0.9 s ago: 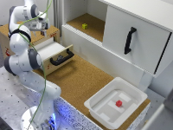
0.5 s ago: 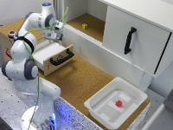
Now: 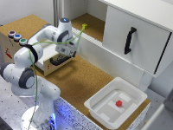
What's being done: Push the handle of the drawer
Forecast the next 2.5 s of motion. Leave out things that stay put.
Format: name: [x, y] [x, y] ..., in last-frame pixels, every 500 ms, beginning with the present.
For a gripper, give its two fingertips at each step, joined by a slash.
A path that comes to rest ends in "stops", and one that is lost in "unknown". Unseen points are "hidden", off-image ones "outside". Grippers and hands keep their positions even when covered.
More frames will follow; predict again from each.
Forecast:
wooden drawer with black handle: [53, 57] [53, 57] [53, 57] [52, 57] [49, 54] [46, 51]
gripper: [73, 53]/[64, 50] [77, 62]/[69, 58] [75, 62]/[73, 61] [70, 59]/[70, 59] [66, 57]/[66, 57] [62, 53]/[62, 53]

